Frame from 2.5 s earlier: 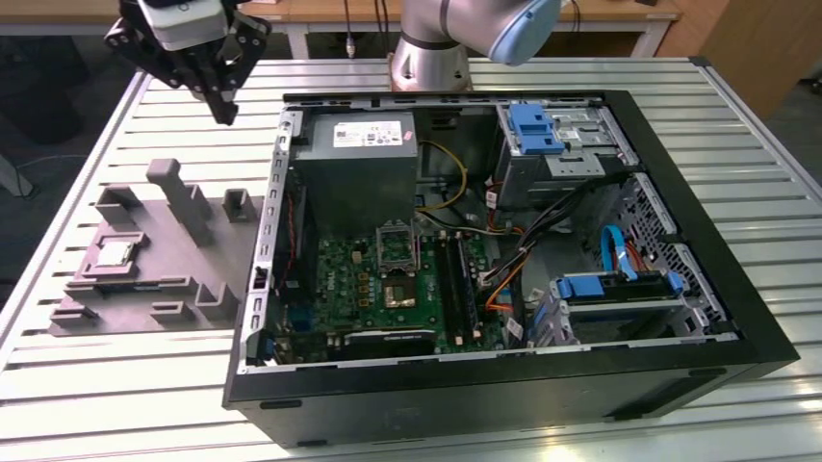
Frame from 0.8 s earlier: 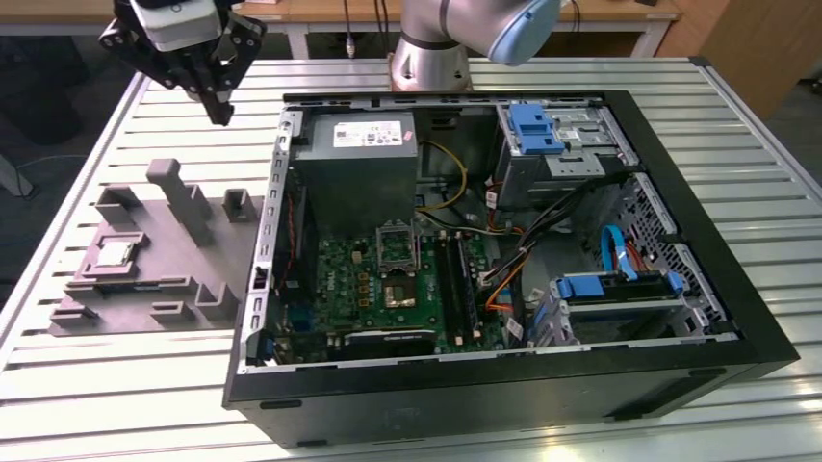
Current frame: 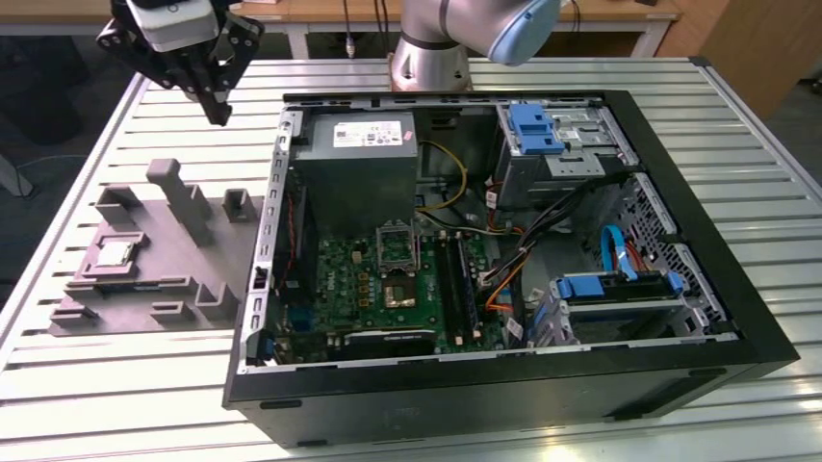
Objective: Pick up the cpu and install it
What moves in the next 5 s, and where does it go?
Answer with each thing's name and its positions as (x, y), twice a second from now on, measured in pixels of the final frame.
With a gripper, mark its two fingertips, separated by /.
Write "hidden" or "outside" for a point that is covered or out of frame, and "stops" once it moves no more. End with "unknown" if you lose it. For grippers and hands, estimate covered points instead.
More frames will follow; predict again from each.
gripper: (224, 129)/(223, 129) (222, 129)/(222, 129) (220, 129)/(219, 129) (210, 130)/(210, 130) (196, 131)/(196, 131) (183, 133)/(182, 133) (181, 133)/(180, 133) (181, 133)/(180, 133) (178, 133)/(177, 133) (172, 134)/(171, 134) (166, 134)/(166, 134)

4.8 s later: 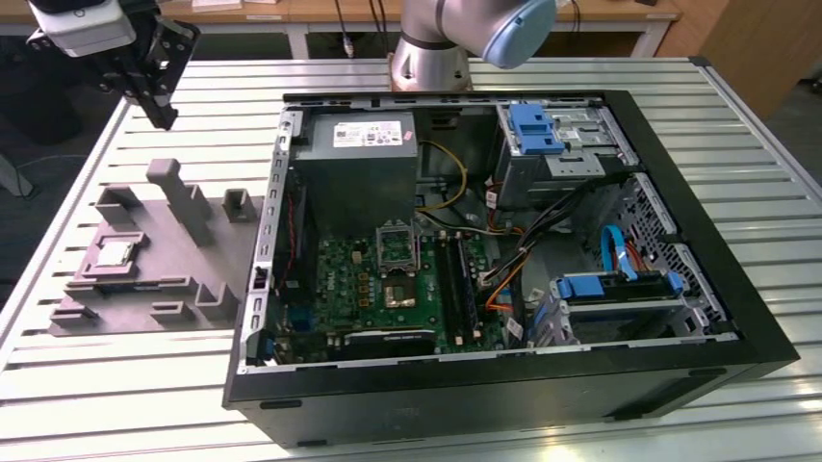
gripper: (168, 134)/(168, 134) (163, 134)/(162, 134) (158, 135)/(157, 135) (155, 135)/(154, 135) (154, 136)/(154, 136) (154, 136)/(154, 136) (152, 136)/(151, 136) (139, 137)/(139, 137) (124, 138)/(123, 138) (111, 139)/(111, 139) (105, 140)/(104, 140)

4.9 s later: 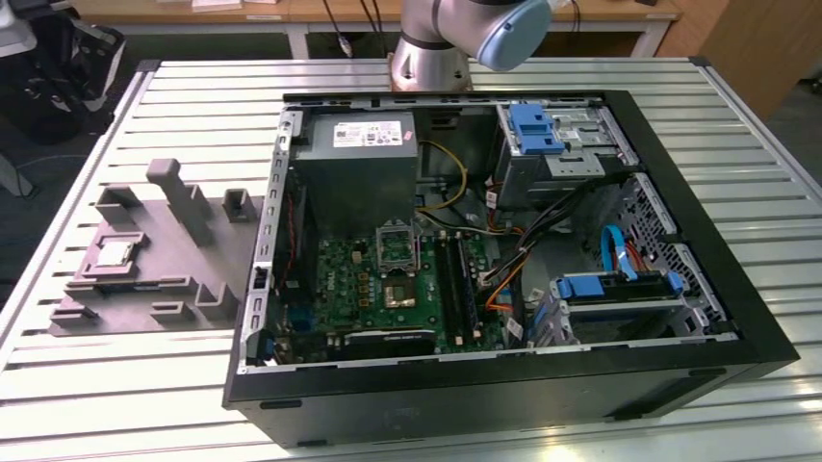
gripper: (105, 140)/(105, 140) (104, 140)/(103, 140) (103, 141)/(102, 141) (100, 141)/(100, 141) (95, 141)/(94, 141) (88, 142)/(87, 142) (79, 143)/(78, 143) (63, 144)/(62, 144) (42, 146)/(41, 146) (28, 147)/(27, 147) (26, 147)/(26, 147)

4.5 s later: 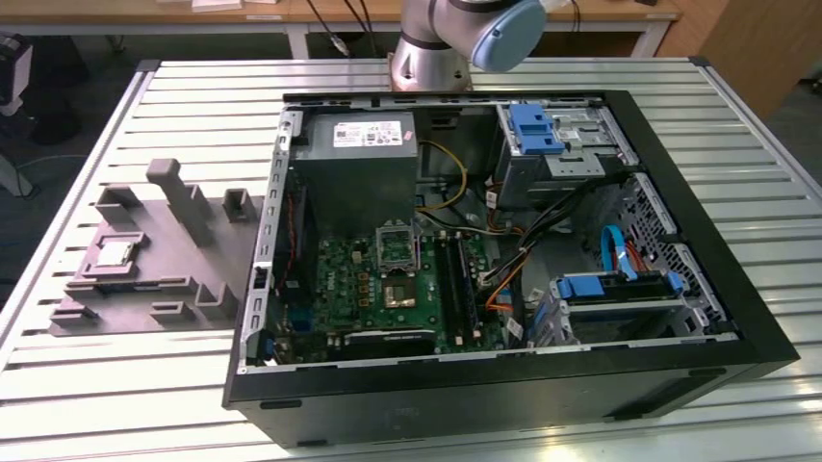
gripper: (28, 147)/(27, 147) (26, 147)/(26, 147) (26, 147)/(26, 147) (27, 148)/(25, 148) (37, 147)/(15, 148) (45, 147)/(6, 149) (48, 149)/(8, 152) stops

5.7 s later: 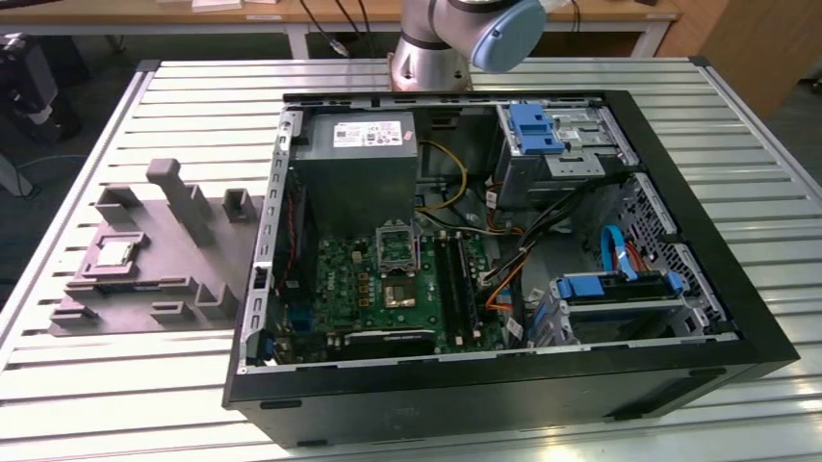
gripper: (55, 154)/(8, 157) (59, 159)/(13, 163) (62, 163)/(16, 166) (63, 163)/(17, 166) (63, 163)/(17, 166) (64, 165)/(19, 168) (67, 168)/(22, 171) (68, 170)/(23, 173) stops

